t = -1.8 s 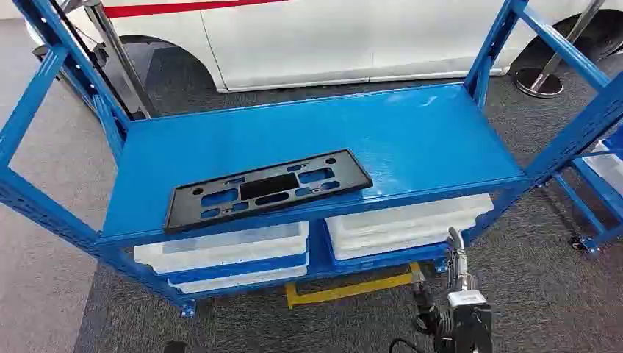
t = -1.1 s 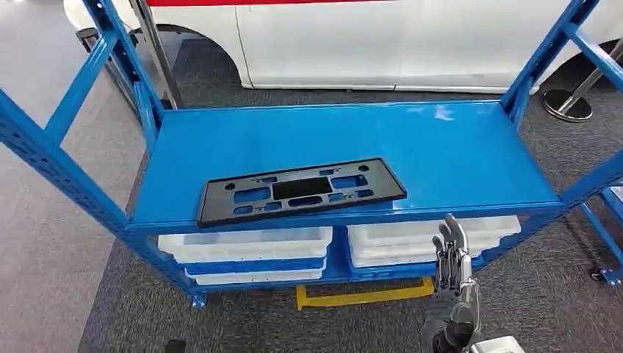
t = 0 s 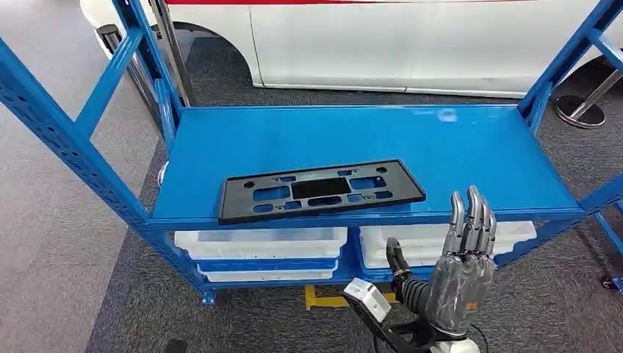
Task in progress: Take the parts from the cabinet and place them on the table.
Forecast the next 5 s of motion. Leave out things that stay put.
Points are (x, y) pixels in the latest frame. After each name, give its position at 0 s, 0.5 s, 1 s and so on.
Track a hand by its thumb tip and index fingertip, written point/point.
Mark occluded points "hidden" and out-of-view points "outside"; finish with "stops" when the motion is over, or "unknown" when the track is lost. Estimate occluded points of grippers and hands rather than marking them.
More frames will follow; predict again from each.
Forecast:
black license plate holder: (321, 191) (309, 190) (325, 189) (327, 189) (329, 189) (327, 194) (323, 198) (315, 203) (318, 205) (312, 207) (314, 209)
right robot hand: (392, 240)/(456, 193) (374, 233)/(424, 184) (326, 220)/(356, 164) (313, 237)/(334, 181) (301, 255)/(311, 199) (307, 242)/(325, 186) (313, 226)/(338, 171) (315, 208)/(342, 150) (307, 223)/(334, 163) (303, 228)/(332, 168) (298, 242)/(324, 181)

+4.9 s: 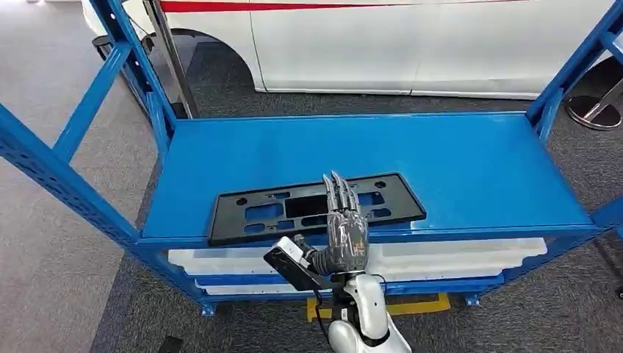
black license plate holder: (316, 209) (307, 209) (303, 210) (300, 211) (307, 213) (309, 215) (305, 216) (310, 200) (325, 162) (492, 198) (492, 206)
right robot hand: (298, 238)/(325, 176) (297, 258)/(319, 199) (298, 255)/(316, 196) (299, 246)/(313, 185) (299, 243)/(311, 184) (305, 242)/(312, 193) (314, 238)/(317, 206) (320, 231)/(324, 207) (334, 223)/(343, 197) (422, 245)/(435, 229) (419, 264)/(432, 245)

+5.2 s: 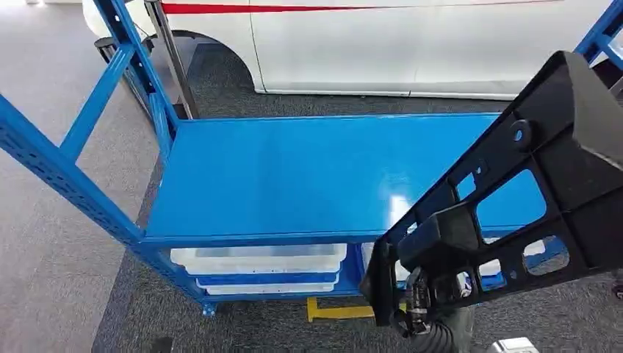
black license plate holder: (492, 209) (502, 234) (533, 269) (560, 298) (578, 313) (580, 308) (587, 301) (591, 271) (582, 252) (575, 235) (572, 234)
right robot hand: (418, 272)/(431, 252) (445, 280)/(456, 261) (486, 300)/(500, 286) (523, 319)/(537, 307) (540, 332)/(556, 321) (536, 331)/(552, 318) (548, 330)/(564, 319) (544, 326)/(572, 317) outside outside outside

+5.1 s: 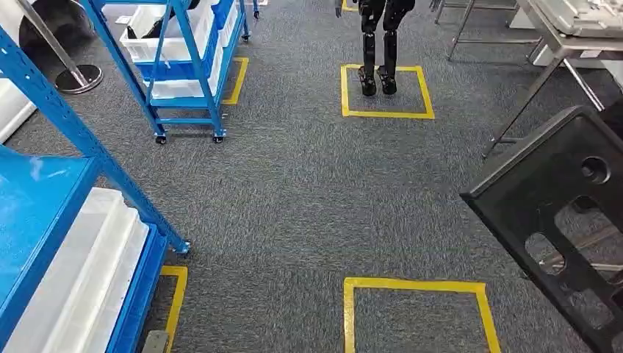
black license plate holder: (571, 234) (569, 239) (570, 246) (574, 254) (570, 256) (565, 257) (555, 262) (551, 264) (552, 263) (563, 255) (591, 229)
robot's right hand: (617, 352) outside outside outside outside outside outside outside outside (599, 344) outside

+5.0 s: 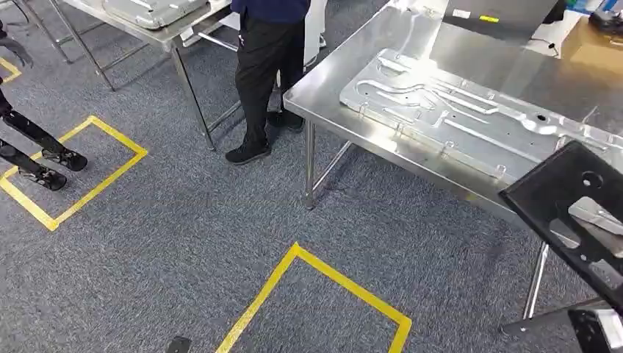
black license plate holder: (591, 229) (604, 182) (583, 160) (577, 166) (570, 177) (551, 189) (533, 210) (530, 218) (522, 210) (519, 198) (516, 185)
right robot hand: outside outside outside outside (592, 221)/(610, 203) (565, 225)/(583, 205) (535, 236)/(565, 203) (516, 242)/(564, 194) (514, 245)/(569, 201) (514, 255)/(579, 212) (514, 264)/(589, 223)

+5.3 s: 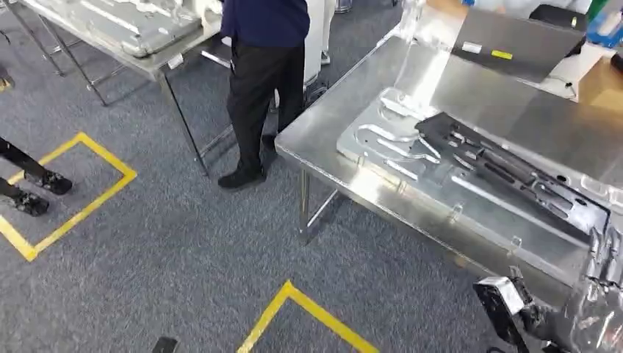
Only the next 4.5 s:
black license plate holder: (514, 177) (492, 139) (484, 117) (506, 114) (549, 123) (593, 133) hidden hidden hidden hidden
right robot hand: (514, 270)/(595, 230) (504, 307)/(581, 270) (503, 309)/(578, 275) outside outside outside outside outside outside outside

